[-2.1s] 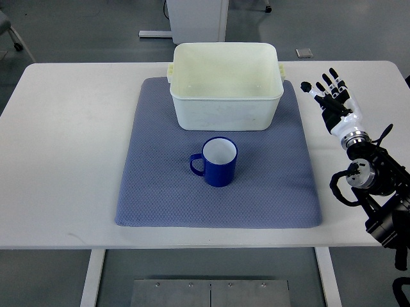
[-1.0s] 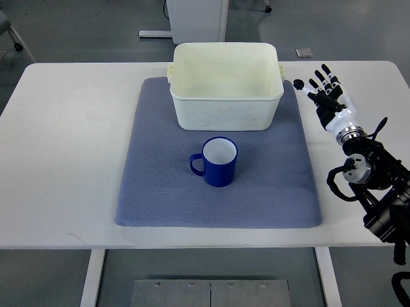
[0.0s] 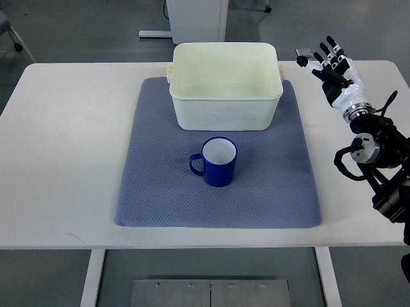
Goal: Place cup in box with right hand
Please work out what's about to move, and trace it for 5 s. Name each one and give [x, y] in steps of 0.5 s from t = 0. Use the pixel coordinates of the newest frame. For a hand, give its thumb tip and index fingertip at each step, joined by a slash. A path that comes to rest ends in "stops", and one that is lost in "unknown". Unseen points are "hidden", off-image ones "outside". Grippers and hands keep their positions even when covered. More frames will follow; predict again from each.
right robot hand: [300, 61]/[329, 38] [278, 51]/[296, 14] [250, 73]/[259, 19] [225, 124]/[224, 57] [216, 149]/[211, 84] [210, 165]/[203, 103] [208, 166]/[202, 106] [210, 171]/[206, 113] [205, 178]/[203, 120] [200, 179]/[199, 131] [208, 169]/[204, 132]

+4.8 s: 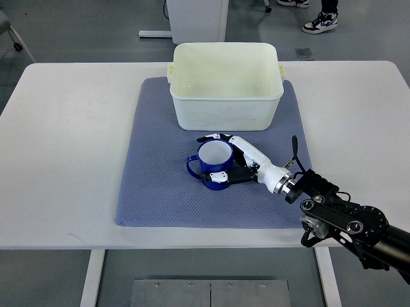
blue cup with white interior: [215, 164] [230, 145] [257, 108] [256, 63] [242, 55] [240, 59] [237, 63] [234, 96] [234, 99] stops
right robot hand: [202, 177]/[198, 140] [217, 157]/[214, 120] [243, 122]/[239, 82] [240, 75]/[238, 34] [224, 64]/[227, 27] [222, 68]/[225, 32] [220, 71]/[223, 36] [220, 81]/[232, 30] [225, 80]/[240, 24] [260, 52]/[281, 4] [292, 52]/[318, 11]

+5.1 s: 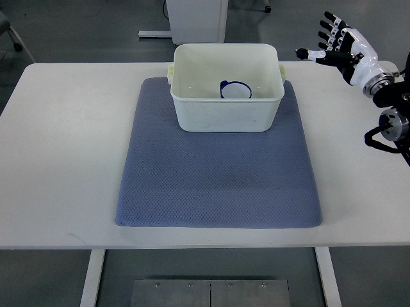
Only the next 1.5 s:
right robot hand: [298, 54]/[325, 14] [299, 68]/[327, 39] [301, 72]/[329, 50] [304, 76]/[330, 58]

